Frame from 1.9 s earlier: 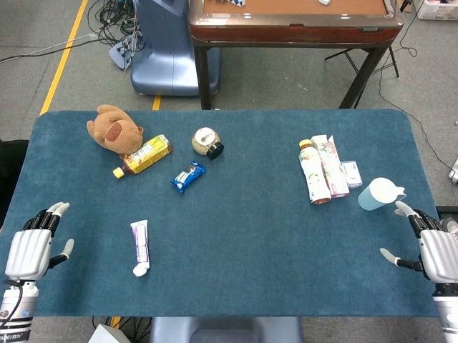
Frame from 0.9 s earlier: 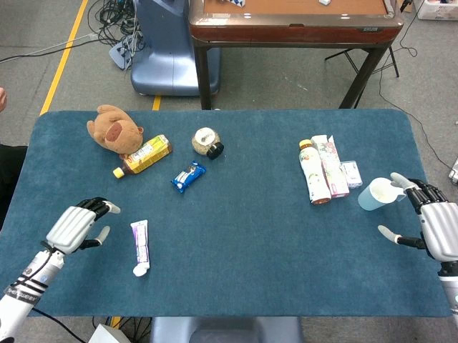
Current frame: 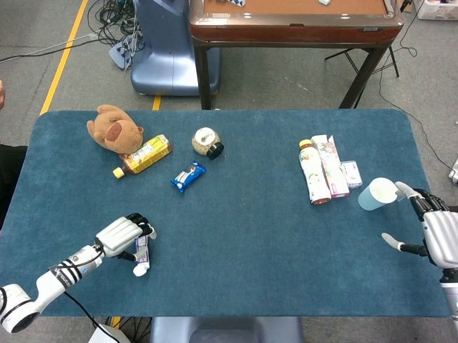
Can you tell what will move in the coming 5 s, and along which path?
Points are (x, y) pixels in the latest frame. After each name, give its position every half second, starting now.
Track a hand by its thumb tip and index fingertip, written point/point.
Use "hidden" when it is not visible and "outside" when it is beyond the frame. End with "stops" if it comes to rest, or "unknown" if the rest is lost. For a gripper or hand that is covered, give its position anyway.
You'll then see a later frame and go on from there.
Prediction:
purple and white toothpaste tube: (141, 248) (138, 249) (122, 251) (122, 251) (122, 250) (122, 247) (122, 245) (122, 243) (125, 239) stops
left robot hand: (145, 249)/(155, 237) (141, 254)/(150, 242) (118, 249)/(121, 241) (111, 251)/(122, 229) (123, 262)/(137, 227) (126, 255)/(137, 222) (120, 254)/(131, 225) (115, 250)/(126, 224) (118, 247)/(128, 220) (115, 249)/(122, 229) (117, 247)/(122, 230)
right robot hand: (383, 234)/(396, 183) (384, 236)/(399, 185) (378, 235)/(391, 184) (380, 236)/(394, 186) (385, 239)/(400, 188) (388, 240)/(404, 190) (388, 240)/(405, 190) (390, 241)/(406, 191) stops
human hand: (1, 83)/(4, 91) (4, 90)/(11, 95) (4, 89)/(13, 96) (4, 89)/(13, 96) (4, 89)/(12, 96) outside outside outside outside outside outside

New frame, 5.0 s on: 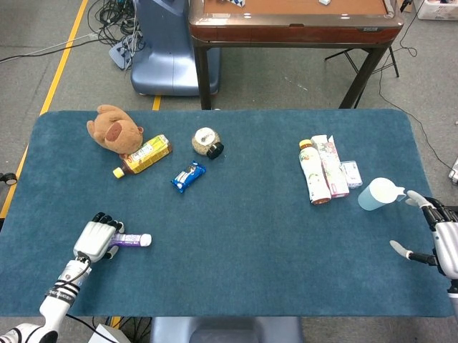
purple and white toothpaste tube: (125, 240) (127, 239) (134, 231) (154, 224) (177, 227) (186, 220) (188, 219) (189, 220) (186, 218) (184, 217) (183, 215)
left robot hand: (117, 247)/(122, 230) (119, 246)/(123, 231) (126, 239)/(129, 225) (145, 232)/(149, 218) (168, 233)/(172, 220) (177, 228)/(180, 215) (180, 228)/(183, 214) (180, 229)/(183, 215) (176, 228)/(179, 214) (173, 226)/(175, 212) (172, 224)/(174, 211)
right robot hand: (391, 242)/(409, 192) (391, 242)/(409, 192) (384, 238)/(399, 187) (343, 237)/(343, 187) (281, 238)/(264, 199) (245, 238)/(226, 205) (226, 238)/(209, 207) (221, 238)/(204, 207) (225, 236)/(209, 205) stops

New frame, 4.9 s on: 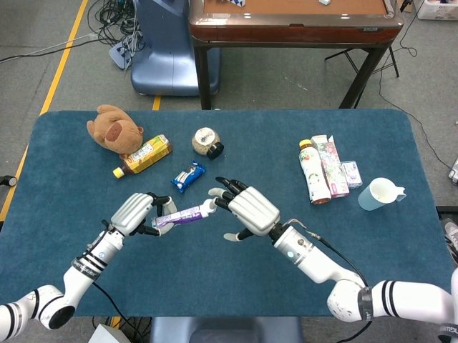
purple and white toothpaste tube: (183, 216) (183, 212) (180, 210) (182, 214) (186, 216) (188, 216) (186, 214) (182, 213) (178, 211) (177, 220) (177, 228)
left robot hand: (172, 224)/(175, 212) (170, 222)/(172, 208) (168, 220)/(170, 207) (169, 225)/(171, 211) (175, 226)/(177, 213) (177, 225)/(179, 212) (176, 222)/(178, 210) (174, 220)/(175, 208) (169, 218)/(170, 207) (169, 227)/(170, 215) (170, 233)/(172, 222)
right robot hand: (225, 236)/(211, 205) (230, 234)/(217, 202) (227, 237)/(213, 203) (214, 238)/(198, 184) (195, 241)/(179, 180) (185, 240)/(170, 178) (178, 238)/(166, 175) (175, 239)/(165, 174) (191, 236)/(181, 169) (225, 226)/(215, 161) (258, 214)/(252, 154)

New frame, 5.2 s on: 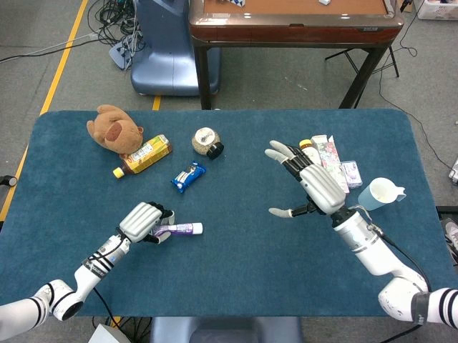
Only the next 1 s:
left robot hand: (170, 234)/(172, 222) (134, 217)/(142, 194) (84, 221)/(87, 194)
right robot hand: (270, 210)/(266, 152) (304, 208)/(301, 153) (348, 224)/(356, 173)

